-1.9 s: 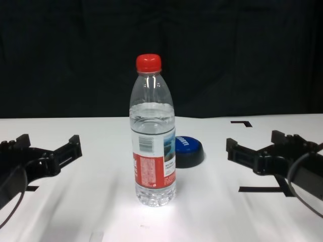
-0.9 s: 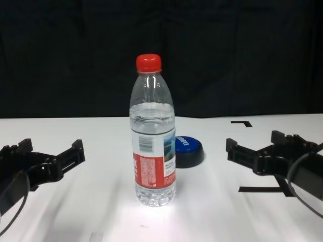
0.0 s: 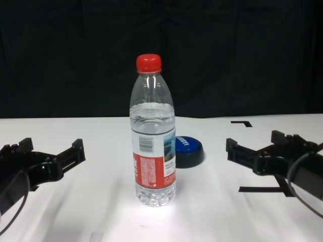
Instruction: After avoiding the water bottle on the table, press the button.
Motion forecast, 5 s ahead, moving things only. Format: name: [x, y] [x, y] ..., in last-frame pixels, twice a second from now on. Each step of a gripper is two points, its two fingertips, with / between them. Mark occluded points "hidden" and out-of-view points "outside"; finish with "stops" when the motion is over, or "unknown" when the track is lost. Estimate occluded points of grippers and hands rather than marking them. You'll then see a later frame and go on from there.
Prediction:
robot's right gripper: [229, 133]/[272, 129] [228, 130]/[272, 125] [228, 121]/[271, 116] [229, 113]/[272, 107] [230, 107]/[271, 101] [228, 104]/[268, 98] [226, 104]/[265, 98] [223, 105]/[261, 99] [221, 105]/[258, 100] [218, 105]/[254, 100] [215, 105]/[250, 99]

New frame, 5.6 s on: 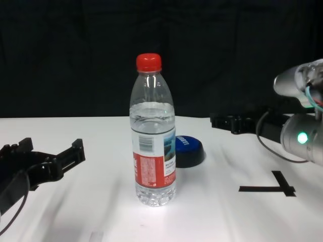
robot's right gripper: [212, 109]/[246, 103] [210, 113]/[243, 107] [205, 113]/[238, 107] [200, 112]/[232, 105] [193, 111]/[225, 104] [188, 112]/[220, 105] [185, 114]/[216, 108] [183, 119]/[214, 113] [183, 124]/[213, 118] [183, 128]/[213, 121] [183, 131]/[213, 124]

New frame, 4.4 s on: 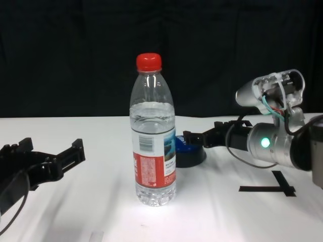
robot's right gripper: [183, 127]/[213, 121] [183, 130]/[213, 123] [183, 132]/[213, 125] [183, 133]/[213, 125] [185, 122]/[215, 115] [190, 106]/[222, 100] [198, 99]/[232, 93] [201, 97]/[237, 91] [204, 96]/[241, 90] [209, 98]/[248, 92] [216, 103]/[255, 97]

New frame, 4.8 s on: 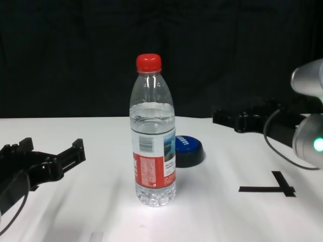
robot's right gripper: [214, 101]/[252, 95] [218, 106]/[258, 100] [219, 111]/[260, 106] [217, 120]/[259, 113] [213, 127]/[255, 120] [210, 133]/[252, 126] [211, 136]/[253, 128] stops

